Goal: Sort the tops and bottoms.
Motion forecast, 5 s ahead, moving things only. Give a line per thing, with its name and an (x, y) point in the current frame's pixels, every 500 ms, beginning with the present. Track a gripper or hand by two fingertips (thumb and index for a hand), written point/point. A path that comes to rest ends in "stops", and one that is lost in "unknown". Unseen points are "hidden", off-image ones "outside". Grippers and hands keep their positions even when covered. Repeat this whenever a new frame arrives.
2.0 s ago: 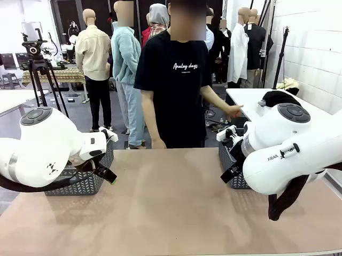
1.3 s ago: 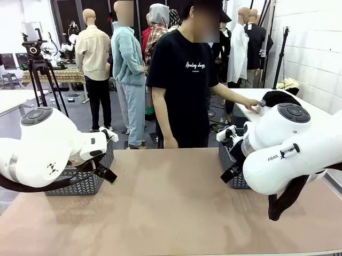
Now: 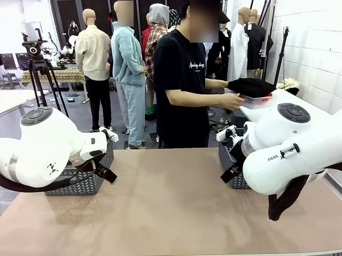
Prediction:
translucent white plastic basket: (250, 99) (215, 107) (197, 124) (180, 142) (162, 159) (156, 138) (153, 100) (182, 88) (231, 90) (262, 102) (267, 105)
white shirt with black print: (251, 103) (216, 112) (198, 127) (180, 143) (161, 158) (160, 156) stops
red-orange garment: (253, 97) (214, 104) (198, 124) (183, 144) (168, 164) stops
black garment: (251, 87) (212, 92) (197, 121) (182, 151) (167, 181) stops
hand on the left: (240, 94)/(244, 100) (198, 100)/(196, 111) (189, 107)/(185, 116) (180, 114)/(175, 121) (170, 121)/(164, 126) (161, 98)/(153, 102) (144, 70)/(142, 75) (160, 76)/(161, 84) (184, 94)/(189, 100) (168, 132)/(166, 138) (154, 142)/(150, 148)
hand on the right: (229, 84)/(233, 88) (227, 85)/(233, 90) (213, 105)/(218, 112) (198, 126)/(202, 133) (184, 147)/(187, 155) (189, 150)/(194, 151) (182, 140)/(194, 146) (209, 102)/(214, 106) (224, 91)/(228, 95) (245, 106)/(248, 101) (234, 114)/(239, 111)
robot's left gripper: (114, 182)/(98, 172) (114, 182)/(97, 172) (114, 182)/(97, 172) (113, 179)/(97, 169) (90, 142)/(73, 133) (84, 133)/(68, 125) (84, 124)/(68, 114) (82, 130)/(66, 120) stops
robot's right gripper: (241, 169)/(224, 181) (241, 169)/(224, 181) (241, 169)/(224, 181) (241, 164)/(225, 176) (260, 129)/(240, 139) (265, 128)/(245, 138) (287, 112)/(266, 118) (276, 117)/(257, 123) (282, 116)/(262, 122) stops

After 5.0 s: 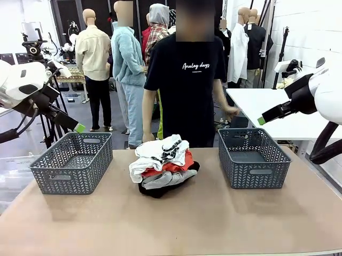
hand on the left: (154, 142)/(150, 148) (162, 141)/(159, 147) (163, 139)/(161, 144) outside outside (161, 140)/(159, 145) (163, 138)/(161, 144) outside outside outside outside
hand on the right: (234, 114)/(239, 111) (220, 138)/(223, 143) outside outside outside outside outside outside outside outside outside
robot's left gripper: (82, 130)/(67, 120) (82, 130)/(67, 120) (82, 130)/(67, 120) (82, 130)/(67, 120) (82, 130)/(67, 120) (82, 130)/(67, 120) (82, 130)/(67, 120) (82, 130)/(67, 120) (82, 130)/(67, 120) (82, 130)/(67, 120) (104, 131)/(89, 120)

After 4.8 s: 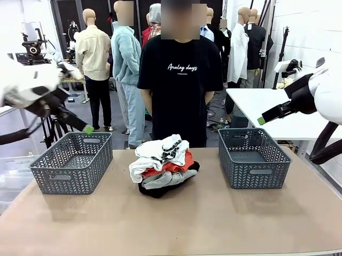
robot's left gripper: (85, 131)/(70, 120) (136, 130)/(121, 118) (141, 133)/(126, 120) (164, 132)/(150, 118) (165, 126)/(150, 114) (174, 142)/(157, 132) (176, 149)/(158, 141) (178, 152)/(162, 145) (174, 153)/(166, 149) (170, 149)/(169, 149) (170, 146)/(170, 145)

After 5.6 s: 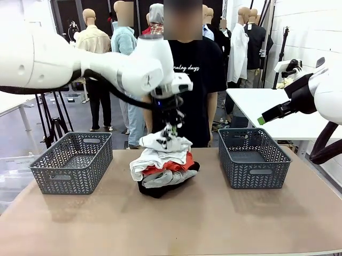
white shirt with black print: (161, 151) (165, 138) (166, 137) (165, 125) (148, 128) (148, 127) (148, 127) (148, 127) (148, 127) (148, 127) (147, 120)
hand on the left: (154, 140)/(151, 145) (153, 142)/(151, 148) (152, 142)/(150, 148) (152, 142)/(149, 148) outside outside (93, 108)/(85, 110) (92, 108)/(85, 116) (94, 114)/(89, 127) (97, 117)/(92, 131) (95, 116)/(90, 130)
hand on the right: (208, 143)/(209, 147) (209, 143)/(211, 147) (209, 143)/(211, 147) (208, 143)/(211, 147) (208, 143)/(211, 147) (208, 143)/(211, 147) (209, 143)/(211, 147) (211, 143)/(213, 148) (215, 143)/(217, 148) stops
robot's left gripper: (173, 138)/(172, 138) (168, 97)/(167, 96) (167, 86)/(166, 86) (160, 65)/(159, 65) (151, 36)/(150, 36) stops

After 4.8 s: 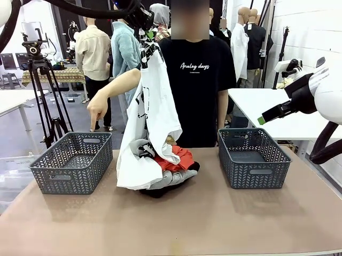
white shirt with black print: (148, 127) (144, 110) (118, 94) (94, 90) (78, 88) (60, 85) (50, 88) (62, 93) (63, 97) (65, 106) (69, 119)
hand on the left: (98, 117)/(92, 131) (91, 115)/(85, 129) (87, 113)/(82, 125) outside outside (150, 143)/(148, 148) stops
hand on the right: (217, 142)/(220, 148) (211, 143)/(213, 148) (208, 143)/(211, 148) stops
robot's left gripper: (151, 37)/(151, 37) (135, 23)/(134, 23) outside outside outside outside outside outside outside outside (55, 42)/(55, 41)

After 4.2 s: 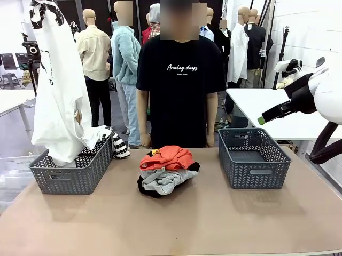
white shirt with black print: (63, 98) (67, 111) (71, 124) (74, 136) (75, 142) (77, 149) (77, 151) stops
robot's left gripper: outside (50, 9)/(50, 8) (57, 59)/(56, 58) (60, 77)/(59, 77) (68, 95)/(67, 95) (74, 128)/(73, 127) (75, 130)/(74, 129) (81, 147)/(80, 147) (82, 150)/(80, 149) (83, 145)/(72, 143) (88, 141)/(68, 139)

